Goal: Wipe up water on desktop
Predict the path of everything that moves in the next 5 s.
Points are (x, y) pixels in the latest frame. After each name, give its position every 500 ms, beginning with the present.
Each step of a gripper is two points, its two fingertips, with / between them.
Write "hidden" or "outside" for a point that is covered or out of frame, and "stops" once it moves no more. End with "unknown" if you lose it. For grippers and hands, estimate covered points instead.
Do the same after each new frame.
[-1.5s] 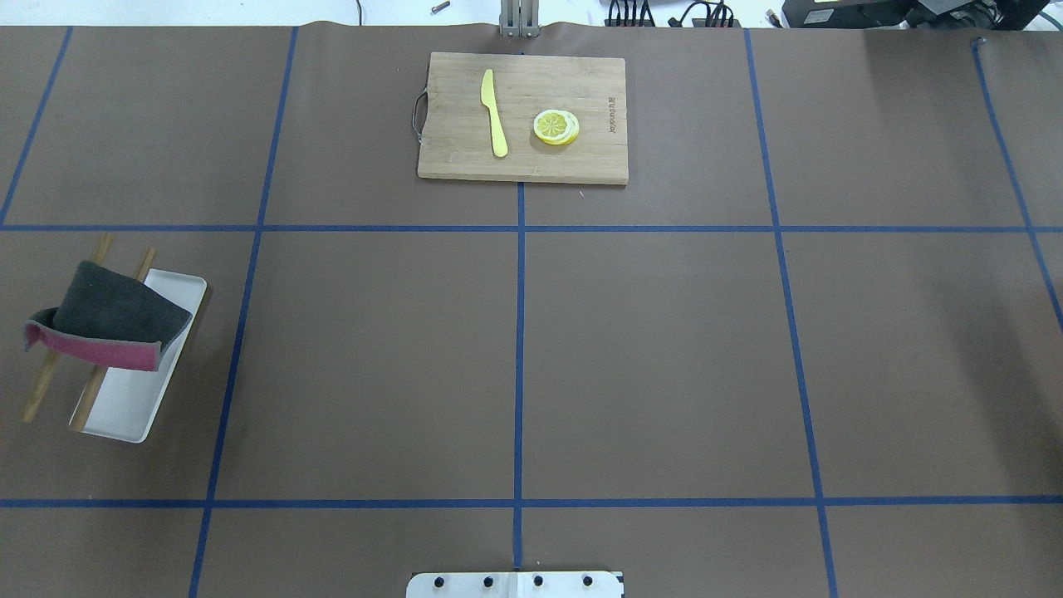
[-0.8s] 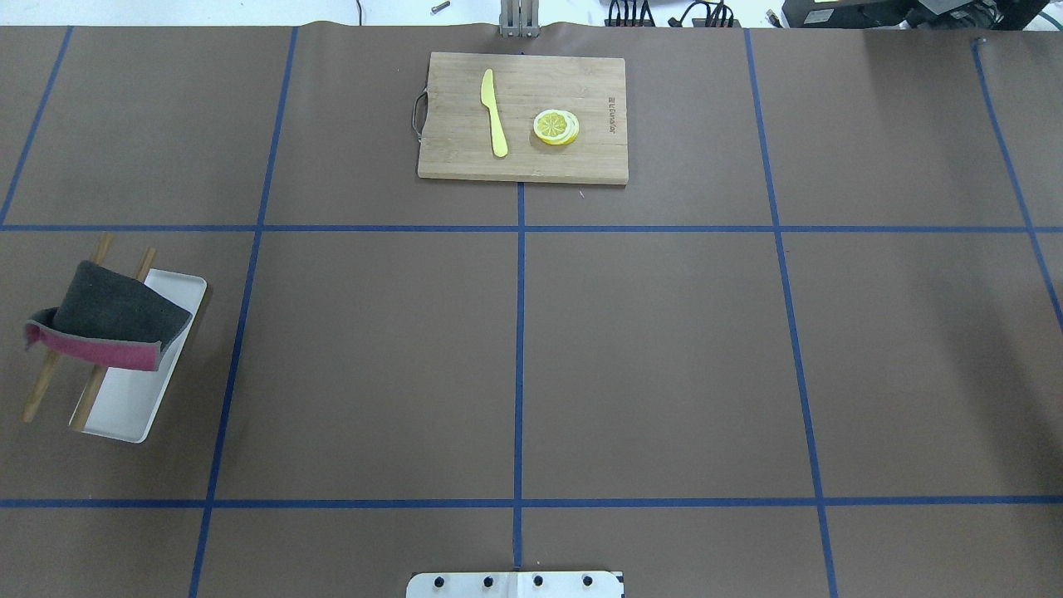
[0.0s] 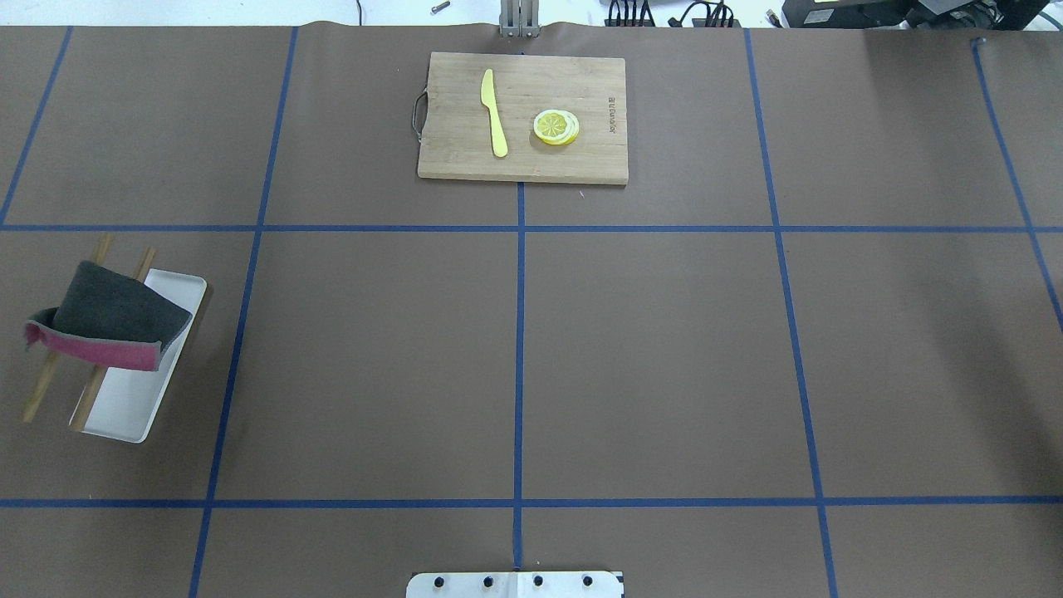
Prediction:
robot's left gripper: outside outside outside outside outside/(17, 205) (50, 237)/(93, 245) (75, 255)/(106, 261) (72, 269)/(91, 273) (73, 271)/(91, 275) (78, 276)/(94, 279) (82, 274)/(84, 275)

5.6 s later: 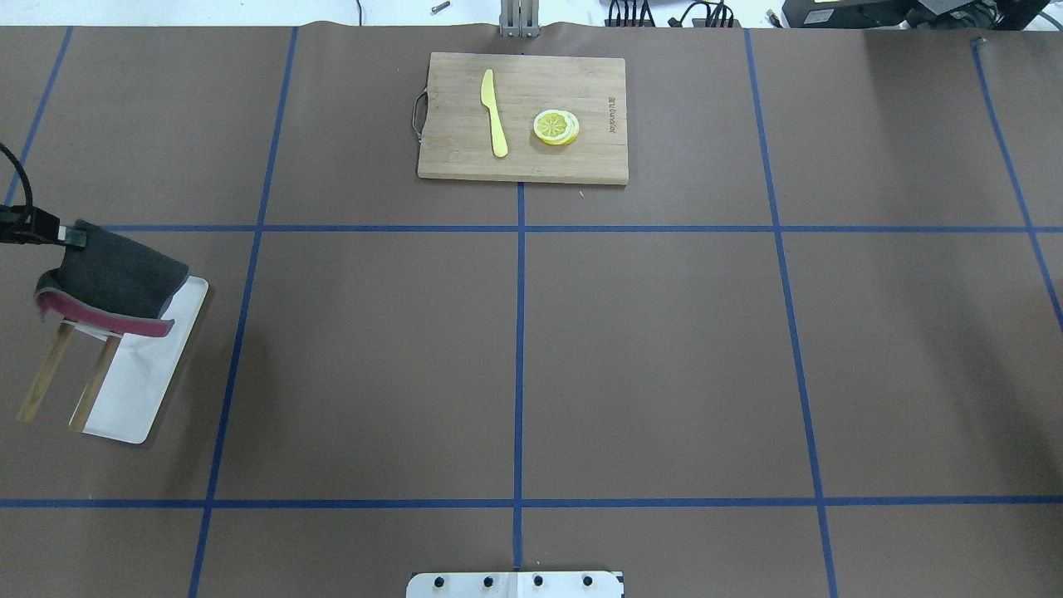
grey and pink cloth: (111, 281) (196, 182) (299, 143) (342, 147) (347, 144) (357, 143) (384, 153) (418, 168) (443, 199) (462, 225) (480, 250)
robot's left gripper: (88, 229)/(90, 229) (155, 140)/(156, 139) (254, 99)/(256, 97) (306, 106)/(307, 104) (306, 104)/(307, 102) (309, 97)/(310, 95) (337, 99)/(338, 96) (367, 120)/(367, 117) (414, 181)/(414, 178) (433, 203)/(433, 200) (439, 211)/(440, 208)
robot's right gripper: outside (959, 177)/(1012, 150) (827, 164)/(874, 127) (743, 190)/(788, 147) (704, 217)/(748, 171) (673, 233)/(717, 186) (586, 256)/(633, 205) (504, 290)/(554, 233) (483, 290)/(532, 235) (494, 277)/(531, 237) (501, 269)/(526, 242)

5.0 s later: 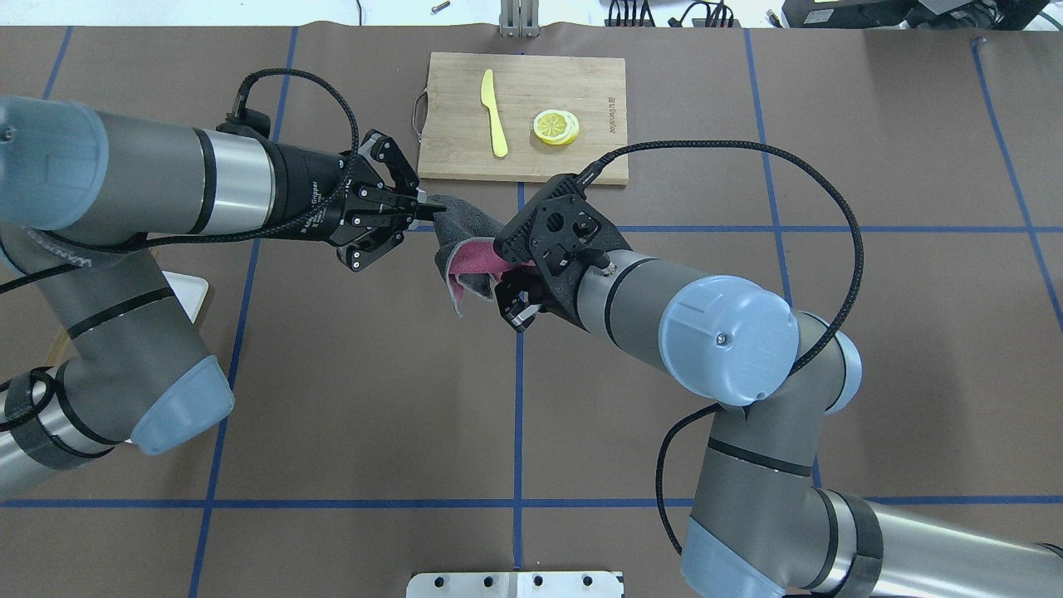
grey and pink cloth: (482, 252) (483, 250) (525, 251) (566, 229) (585, 180) (706, 149) (778, 179) (853, 221) (918, 251) (949, 272) (796, 297)
robot's left gripper: (440, 211)/(441, 209) (444, 213)/(445, 210) (437, 226)/(446, 200) (380, 255)/(417, 192) (257, 218)/(308, 177) (93, 194)/(153, 187) outside outside outside outside outside
robot's right gripper: (502, 269)/(526, 243) (515, 256)/(518, 253) (530, 236)/(532, 235) (567, 175)/(569, 173) (651, 117)/(653, 116) (741, 104)/(744, 103) (813, 140)/(815, 139) (921, 199)/(923, 199) (1037, 260)/(1040, 259) (1034, 250)/(1036, 249) (804, 273)/(806, 272)

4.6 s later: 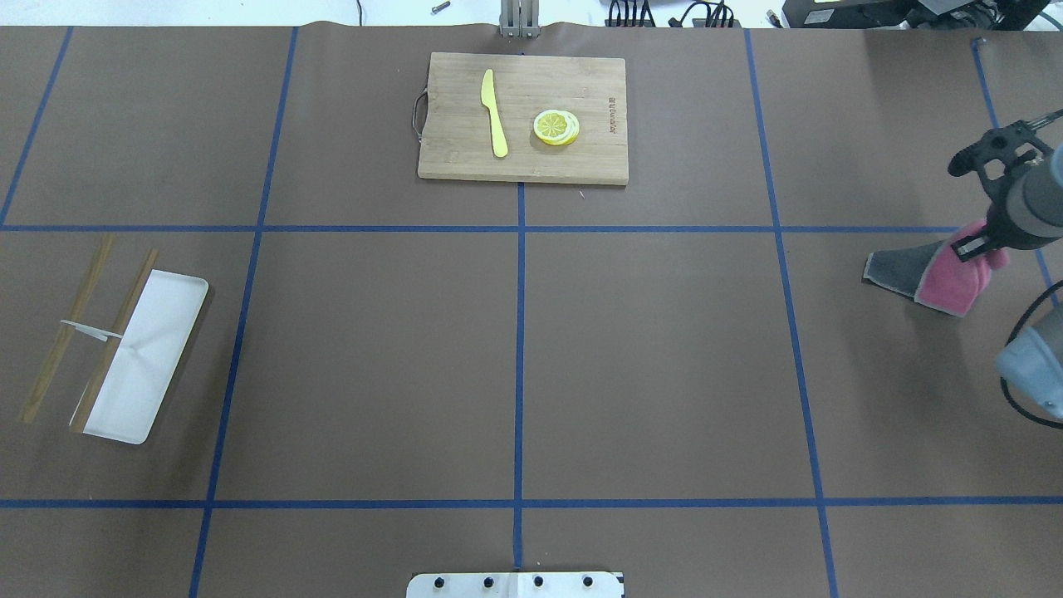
grey and pink cloth: (938, 271) (764, 306) (677, 341) (796, 348) (921, 318) (1017, 292) hidden hidden hidden hidden hidden
robot's right gripper: (989, 248)/(992, 247) (745, 286)/(747, 286) (685, 338)/(687, 337) (876, 356)/(878, 356) (1060, 317)/(1061, 316) outside outside outside outside outside outside

